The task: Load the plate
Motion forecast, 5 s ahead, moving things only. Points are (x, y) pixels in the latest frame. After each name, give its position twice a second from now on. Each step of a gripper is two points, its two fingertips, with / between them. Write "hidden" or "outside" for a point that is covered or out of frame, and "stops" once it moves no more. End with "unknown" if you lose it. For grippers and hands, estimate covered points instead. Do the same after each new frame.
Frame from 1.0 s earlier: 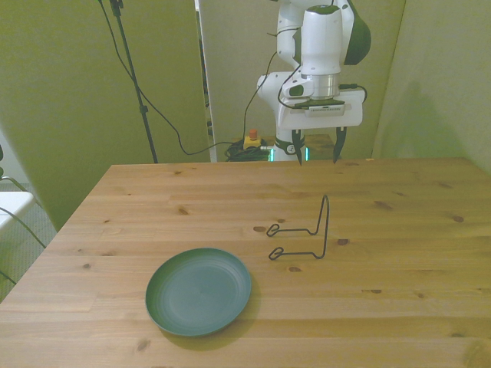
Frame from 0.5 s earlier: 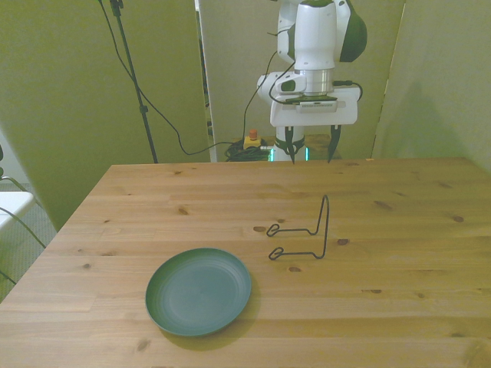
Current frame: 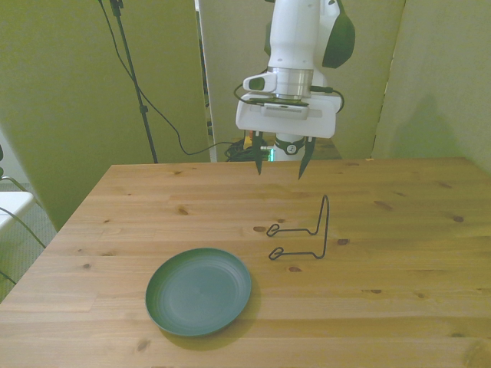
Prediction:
green plate: (199, 292) (199, 292) (199, 292) (199, 292) (199, 292) (199, 292) (199, 292) (199, 292) (199, 290) (201, 280) (204, 280)
robot gripper: (259, 176)/(298, 179) (228, 206)/(269, 216) (242, 218)/(286, 227) (232, 247)/(275, 263) (221, 276)/(264, 300) (222, 280)/(264, 303) (219, 281)/(260, 304) (226, 285)/(255, 302) (234, 291)/(247, 300) (239, 295)/(243, 297) (241, 298)/(245, 300)

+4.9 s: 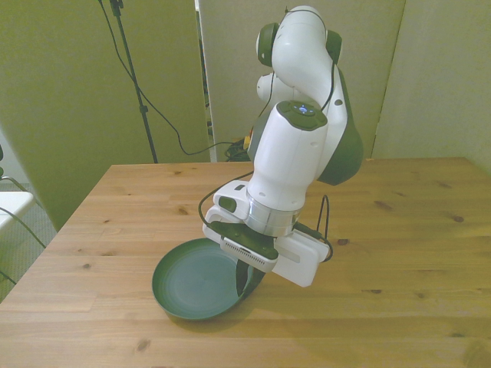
green plate: (203, 279) (212, 283) (234, 289) (261, 264) (270, 203) (277, 169) (286, 179) (304, 191) (315, 202) (313, 206) (314, 210)
robot gripper: (239, 297)/(242, 300) (249, 298)/(253, 301) (273, 284)/(277, 288) (300, 244)/(305, 248) (291, 170)/(297, 171) (288, 128)/(294, 127) (298, 138)/(303, 136) (315, 152)/(320, 151) (327, 165)/(332, 164) (326, 170)/(331, 168) (323, 174)/(333, 166)

